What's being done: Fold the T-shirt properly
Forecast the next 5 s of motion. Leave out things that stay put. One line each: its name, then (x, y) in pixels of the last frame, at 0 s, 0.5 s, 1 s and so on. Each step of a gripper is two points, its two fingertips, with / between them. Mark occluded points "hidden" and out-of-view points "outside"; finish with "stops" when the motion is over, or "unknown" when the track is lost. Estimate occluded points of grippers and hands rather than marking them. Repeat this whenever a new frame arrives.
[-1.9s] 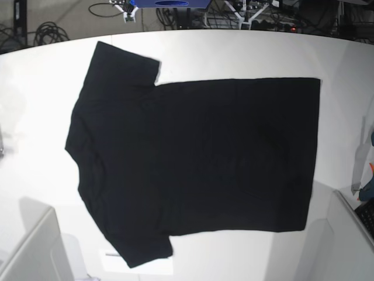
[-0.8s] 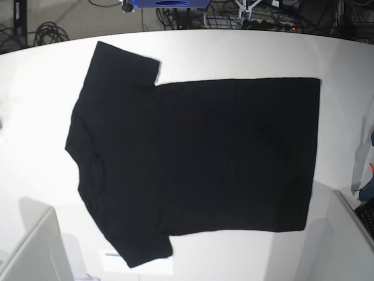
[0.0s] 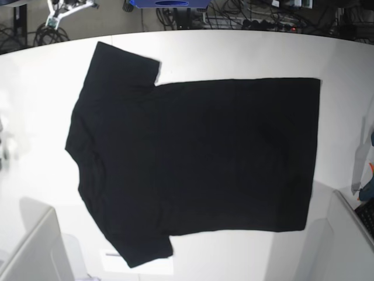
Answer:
robot's left gripper: (283, 2)/(283, 2) (318, 37)/(318, 37) (324, 48)/(315, 48) (325, 50)/(316, 51) (331, 50)/(316, 54) (330, 59)/(318, 68) (330, 72)/(321, 83) (318, 86)/(309, 94) (311, 81)/(310, 81) (330, 73)/(330, 73) (326, 109)/(325, 109)
robot's right gripper: (66, 12)/(66, 12) (69, 73)/(63, 67) (81, 88)/(77, 81) (80, 87)/(73, 72) (99, 79)/(90, 68) (100, 71)/(100, 71) (101, 71)/(100, 71) (101, 71)/(101, 70) (100, 65)/(100, 65) (79, 66)/(78, 65) (81, 119)/(80, 119)

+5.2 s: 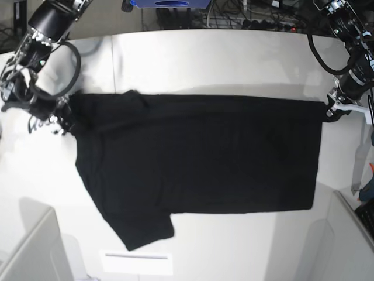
black T-shirt: (190, 158) (190, 160) (189, 162) (189, 163) (189, 163) (189, 163) (188, 159) (185, 152) (191, 105) (191, 98) (191, 98)
robot's left gripper: (329, 120)/(329, 121) (321, 135)/(321, 136) (321, 142)/(321, 142) (318, 145)/(317, 145) (362, 141)/(346, 159) (333, 95)/(322, 114) (318, 117)/(315, 123) (316, 107)/(315, 108) (326, 61)/(325, 62) (326, 59)/(325, 60) (356, 55)/(335, 73)
robot's right gripper: (81, 137)/(81, 137) (84, 160)/(84, 160) (94, 169)/(94, 168) (96, 174)/(96, 173) (53, 174)/(47, 161) (77, 107)/(70, 92) (76, 126)/(72, 110) (63, 104)/(63, 103) (65, 62)/(65, 61) (66, 52)/(66, 51) (56, 62)/(52, 49)

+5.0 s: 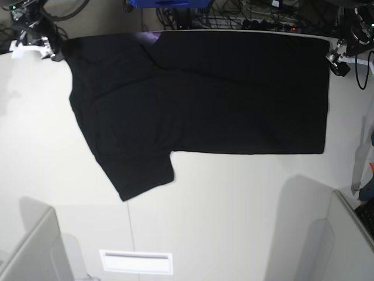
black T-shirt: (191, 98) (191, 98) (191, 98) (191, 98) (191, 98) (191, 98) (191, 98) (191, 97) (193, 91) (196, 78) (198, 70)
robot's left gripper: (356, 55)/(335, 73) (358, 96)/(348, 105) (354, 110)/(354, 110) (359, 105)/(347, 115) (356, 134)/(337, 153) (338, 143)/(316, 157) (324, 150)/(312, 157) (316, 150)/(316, 151) (316, 143)/(315, 143) (333, 108)/(333, 108) (331, 92)/(330, 92)
robot's right gripper: (56, 62)/(52, 49) (63, 150)/(53, 140) (106, 184)/(86, 177) (117, 175)/(101, 172) (109, 172)/(109, 172) (109, 172)/(109, 172) (109, 173)/(109, 173) (106, 177)/(106, 177) (87, 152)/(87, 152) (77, 120)/(77, 119) (79, 91)/(79, 91)

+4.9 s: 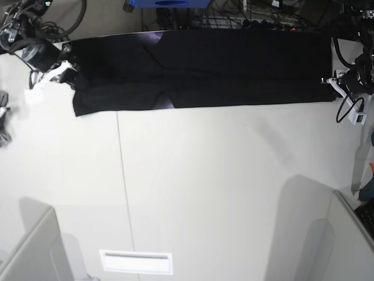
black T-shirt: (198, 70) (198, 68) (198, 68) (198, 68) (198, 88) (199, 115) (199, 115) (199, 115) (199, 115) (201, 115) (214, 119)
robot's left gripper: (330, 94)/(329, 94) (329, 80)/(328, 80) (341, 82)/(325, 79) (329, 79)/(329, 79) (316, 89)/(316, 89) (303, 133)/(303, 133) (325, 144)/(325, 144) (359, 117)/(333, 120) (337, 121)/(316, 129) (315, 125)/(314, 125) (331, 141)/(329, 141)
robot's right gripper: (82, 93)/(82, 93) (84, 80)/(84, 80) (77, 73)/(67, 68) (93, 88)/(93, 88) (99, 100)/(99, 100) (102, 120)/(102, 120) (98, 128)/(98, 128) (101, 133)/(101, 133) (114, 132)/(114, 132) stops

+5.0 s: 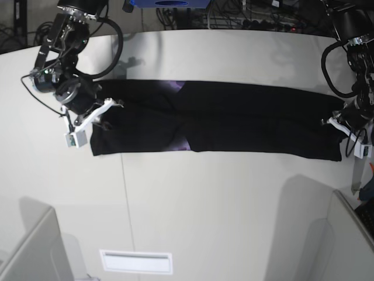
black T-shirt: (214, 119) (201, 118) (187, 117) (184, 117) (183, 117) (183, 117) (182, 117) (182, 117) (181, 117) (178, 117) (164, 121)
robot's left gripper: (331, 141)/(329, 141) (259, 129)/(257, 128) (239, 126)/(237, 126) (239, 138)/(237, 138) (231, 135)/(229, 135) (226, 135)/(224, 135) (221, 131)/(206, 131) (273, 138)/(273, 138) (311, 114)/(311, 114) (272, 122)/(272, 122) (242, 127)/(242, 127)
robot's right gripper: (112, 132)/(112, 132) (112, 132)/(112, 132) (111, 131)/(111, 131) (110, 131)/(110, 131) (110, 133)/(110, 133) (110, 133)/(110, 133) (110, 133)/(110, 132) (91, 136)/(69, 130) (110, 130)/(89, 124) (115, 120)/(106, 118) (93, 125)/(90, 125)

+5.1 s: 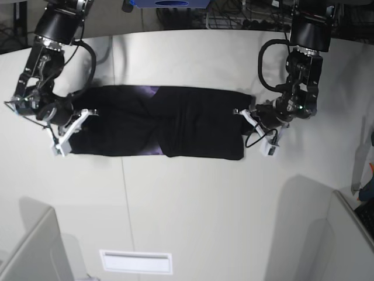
black T-shirt: (160, 122) (177, 122) (194, 123) (198, 123) stops
robot's left gripper: (239, 128)/(239, 128) (233, 128)/(233, 128) (235, 122)/(235, 122) (252, 120)/(252, 120) (282, 108)/(282, 108) (298, 98)/(298, 98) (298, 98)/(298, 98) (298, 99)/(298, 99) (311, 101)/(311, 101) (343, 96)/(343, 96) (342, 96)/(342, 96)
robot's right gripper: (93, 130)/(90, 130) (165, 137)/(162, 137) (197, 137)/(194, 137) (202, 137)/(199, 136) (204, 139)/(201, 139) (210, 136)/(207, 135) (211, 139)/(205, 139) (244, 139)/(221, 141) (293, 128)/(271, 144) (180, 152)/(180, 152) (217, 130)/(217, 130)

